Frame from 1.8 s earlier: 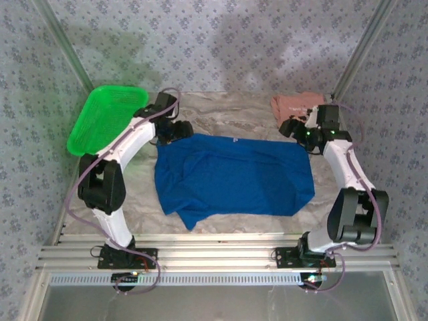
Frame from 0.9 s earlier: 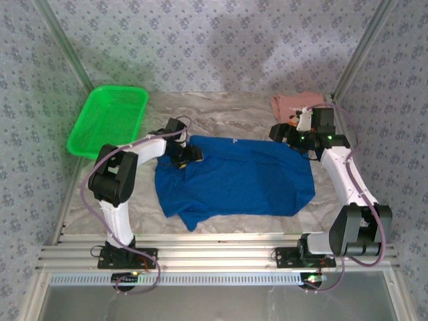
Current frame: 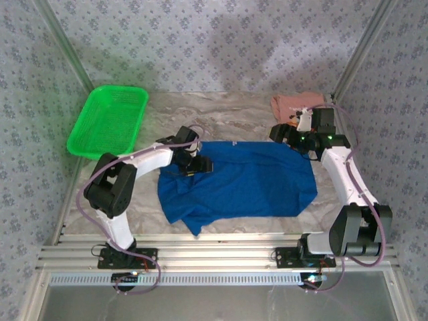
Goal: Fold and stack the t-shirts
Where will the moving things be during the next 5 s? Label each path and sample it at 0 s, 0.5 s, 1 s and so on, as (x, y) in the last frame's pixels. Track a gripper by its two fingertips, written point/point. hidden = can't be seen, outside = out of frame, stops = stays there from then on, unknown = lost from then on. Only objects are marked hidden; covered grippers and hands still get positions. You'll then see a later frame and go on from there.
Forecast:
blue t-shirt: (234, 181) (234, 181) (234, 181) (234, 181) (234, 181) (234, 181) (229, 176) (223, 168) (222, 160) stops
robot's left gripper: (196, 173)/(209, 170) (208, 184)/(222, 187) (192, 169)/(208, 170) (215, 173)/(229, 173) (210, 167)/(226, 165) (176, 168)/(189, 163) (165, 158)/(178, 153) (166, 151)/(179, 147) (166, 141)/(183, 134) (174, 146)/(190, 137) (159, 212)/(174, 200)
robot's right gripper: (271, 134)/(286, 142) (274, 134)/(289, 142) (274, 134)/(289, 142) (274, 136)/(289, 143) (274, 136)/(289, 145) (271, 153)/(287, 162) (285, 144)/(299, 152) (285, 134)/(297, 142) (287, 120)/(299, 131) (285, 150)/(299, 161) (283, 173)/(293, 179)

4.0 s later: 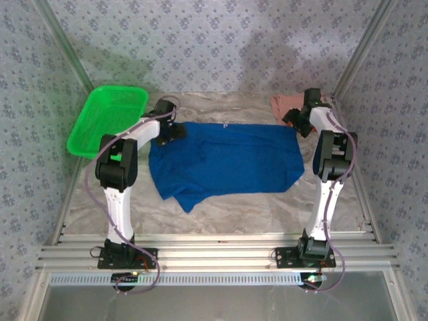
robot's left gripper: (166, 141)/(182, 135) (175, 140)/(192, 130) (160, 210)/(175, 198) (158, 216)/(173, 204) (172, 212)/(183, 204) (184, 203)/(192, 198) (193, 198)/(193, 198) (193, 196)/(193, 196) (197, 185)/(211, 180) (168, 216)/(178, 204) (168, 215)/(177, 203)
robot's right gripper: (286, 122)/(298, 132) (286, 144)/(300, 154) (282, 173)/(293, 179) (289, 168)/(293, 170) (295, 171)/(295, 171) (294, 168)/(295, 168) (295, 169)/(295, 169) stops

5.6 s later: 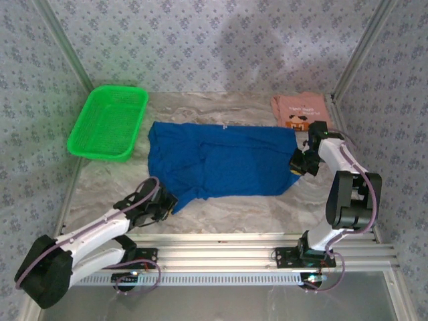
blue t-shirt: (220, 162) (220, 162) (219, 162) (219, 161) (219, 160) (219, 159) (221, 156) stops
robot's left gripper: (172, 207)/(175, 202) (173, 201)/(173, 201) (159, 196)/(159, 196) (151, 199)/(151, 199) (153, 172)/(153, 172) (156, 154)/(156, 154) (160, 136)/(160, 136) (164, 135)/(164, 135) (165, 131)/(165, 131) (167, 126)/(167, 126) (163, 125)/(175, 119)
robot's right gripper: (293, 171)/(294, 171) (293, 171)/(294, 171) (300, 172)/(301, 173) (305, 187)/(305, 188) (303, 184)/(304, 185) (304, 172)/(304, 172) (304, 168)/(304, 168) (304, 168)/(304, 168) (303, 164)/(304, 164) (303, 164)/(303, 164) (297, 159)/(309, 165)

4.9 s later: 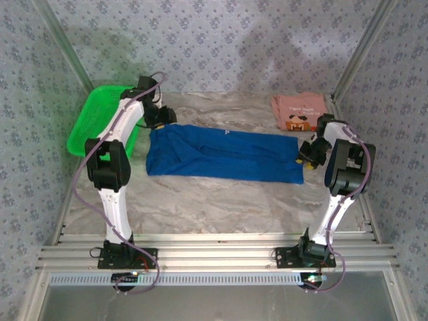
blue t-shirt: (221, 153) (221, 153) (221, 153) (221, 153) (219, 160) (218, 166) stops
robot's left gripper: (163, 126)/(173, 122) (151, 157)/(165, 147) (154, 171)/(163, 164) (152, 173)/(159, 169) (143, 180)/(143, 180) (136, 189)/(138, 189) (148, 177)/(159, 169) (176, 179)/(182, 172) (177, 182)/(181, 177) (180, 173)/(180, 172) (186, 156)/(186, 156)
robot's right gripper: (299, 163)/(306, 167) (286, 146)/(304, 155) (257, 160)/(274, 168) (254, 154)/(270, 162) (259, 159)/(276, 167) (262, 165)/(279, 173) (265, 152)/(284, 160) (259, 147)/(280, 153) stops

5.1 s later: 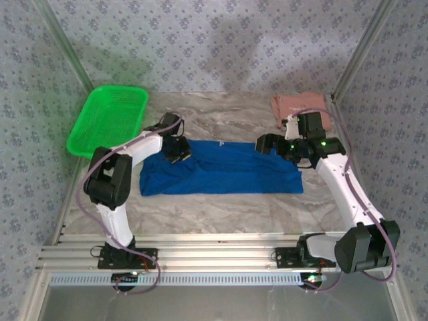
blue t-shirt: (218, 167) (218, 167) (218, 167) (218, 167) (218, 167) (221, 162) (222, 157) (217, 158) (209, 161) stops
robot's left gripper: (187, 156)/(187, 156) (194, 150)/(194, 150) (196, 153)/(197, 153) (196, 151)/(206, 151) (174, 144)/(192, 137) (169, 171)/(176, 167) (178, 138)/(184, 135) (195, 116)/(200, 113) (200, 113)/(211, 104) (165, 110)/(179, 99) (167, 220)/(180, 210)
robot's right gripper: (258, 147)/(278, 152) (257, 149)/(277, 155) (257, 150)/(277, 157) (256, 152)/(276, 158) (250, 160)/(271, 166) (260, 173)/(274, 177) (250, 183)/(264, 187) (200, 188)/(212, 199) (189, 188)/(202, 203) (230, 196)/(249, 204) (231, 213)/(243, 217)

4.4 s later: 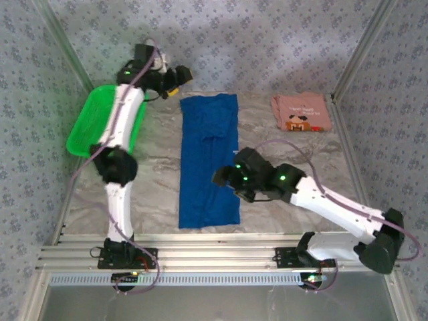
blue t-shirt: (209, 161) (209, 161) (209, 161) (210, 160) (211, 153) (213, 145) (214, 142) stops
robot's left gripper: (179, 91)/(192, 80) (167, 212)/(181, 203) (172, 222)/(183, 212) (178, 224)/(182, 222) (185, 220)/(185, 220) (187, 188)/(187, 188) (188, 157)/(188, 157) (189, 151)/(189, 151) (188, 146)/(188, 146) (184, 128)/(193, 119) (197, 158)/(198, 158)
robot's right gripper: (216, 181)/(235, 192) (233, 211)/(246, 215) (228, 215)/(239, 218) (227, 218)/(231, 219) (235, 223)/(236, 223) (241, 193)/(241, 193) (243, 156)/(244, 156) (240, 147)/(241, 147) (237, 145)/(240, 146) (242, 121)/(249, 127) (232, 156)/(232, 156)

